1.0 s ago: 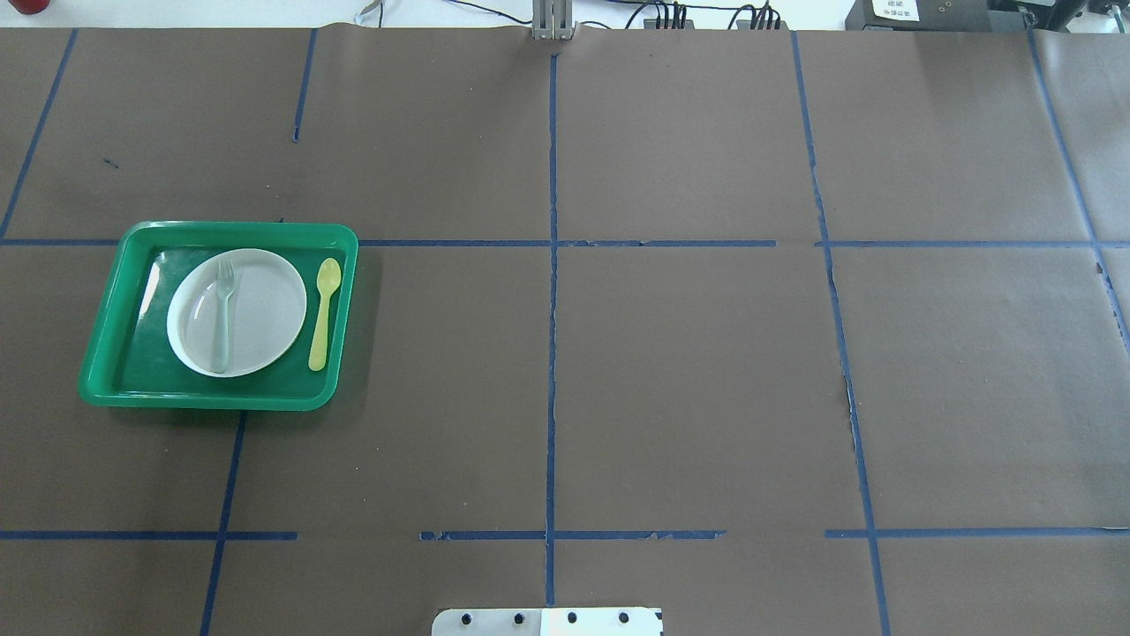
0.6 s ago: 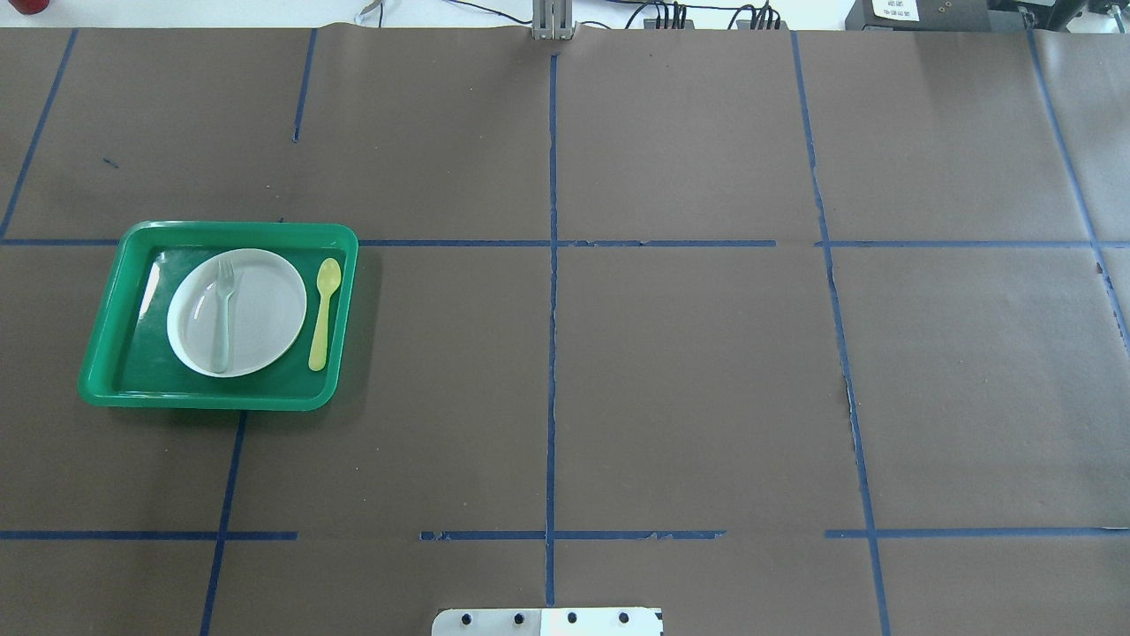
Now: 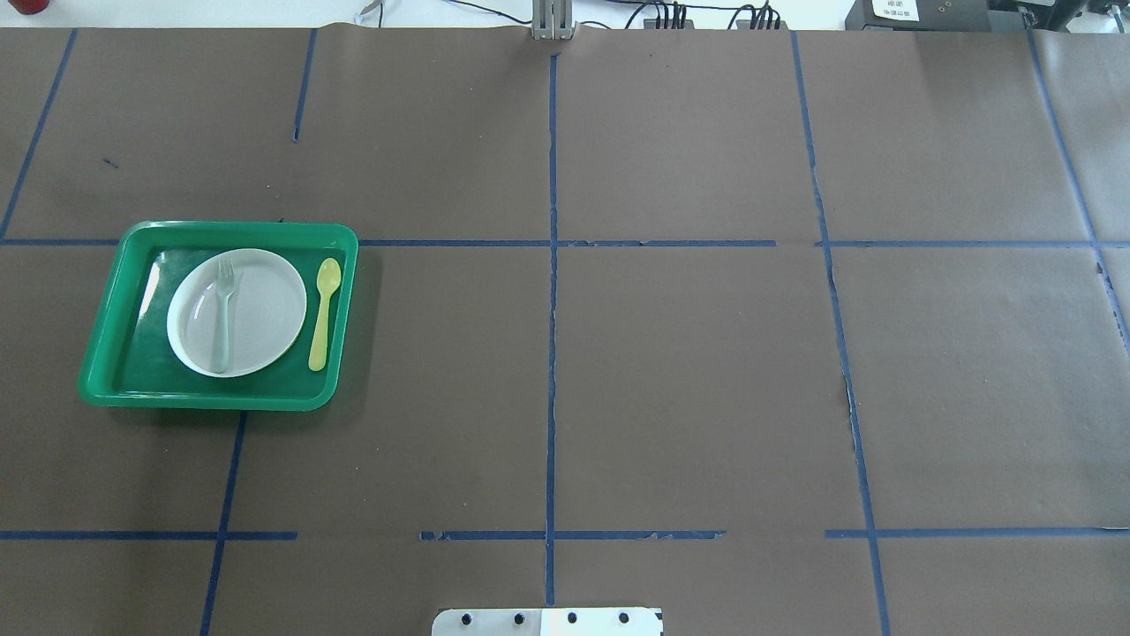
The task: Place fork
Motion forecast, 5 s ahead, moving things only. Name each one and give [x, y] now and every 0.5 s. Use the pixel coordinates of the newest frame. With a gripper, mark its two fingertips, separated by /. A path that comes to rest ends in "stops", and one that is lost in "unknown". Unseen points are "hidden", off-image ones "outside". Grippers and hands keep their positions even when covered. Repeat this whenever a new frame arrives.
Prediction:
pale green plastic fork: [222, 314] [222, 314] [222, 314] [222, 314] [222, 314] [222, 314] [222, 314] [209, 318] [168, 330] [141, 322] [125, 318]
robot's left gripper: outside outside [122, 273]/[186, 264] [182, 284]/[242, 276] [187, 293]/[243, 286] [195, 309]/[247, 303] [215, 312]/[238, 310] [214, 314]/[220, 314] [171, 327]/[177, 326] [134, 316]/[140, 316] [132, 311]/[138, 312]

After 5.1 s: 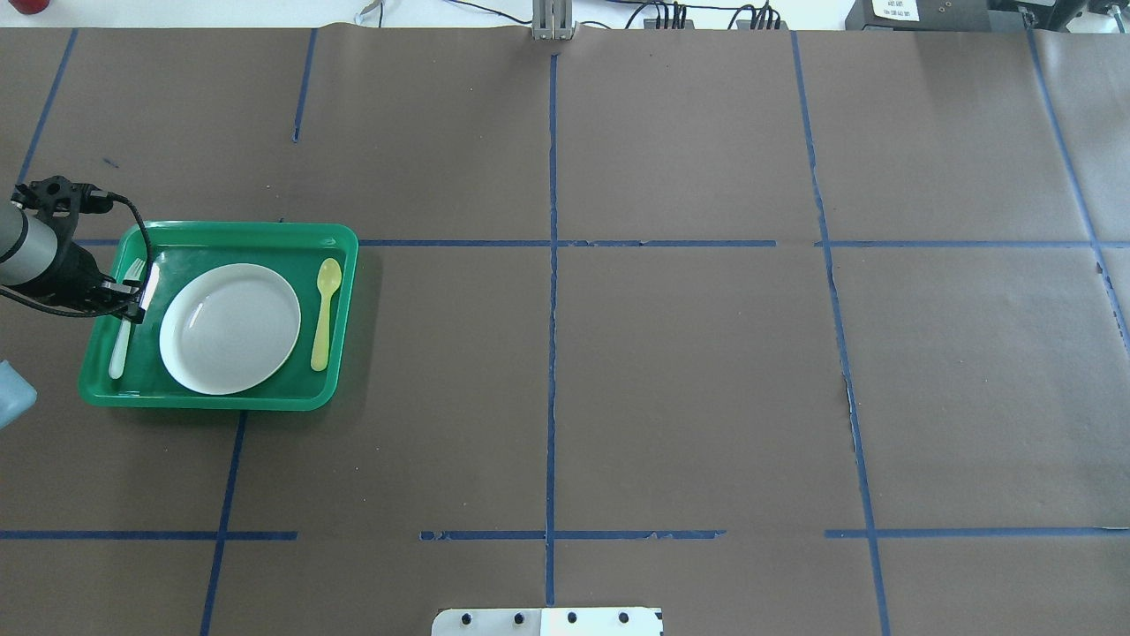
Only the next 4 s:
pale green plastic fork: [125, 318] [154, 322] stops
robot's left gripper: [132, 309]/[139, 310] [78, 271]/[133, 272] outside/[2, 199] outside outside outside outside outside outside

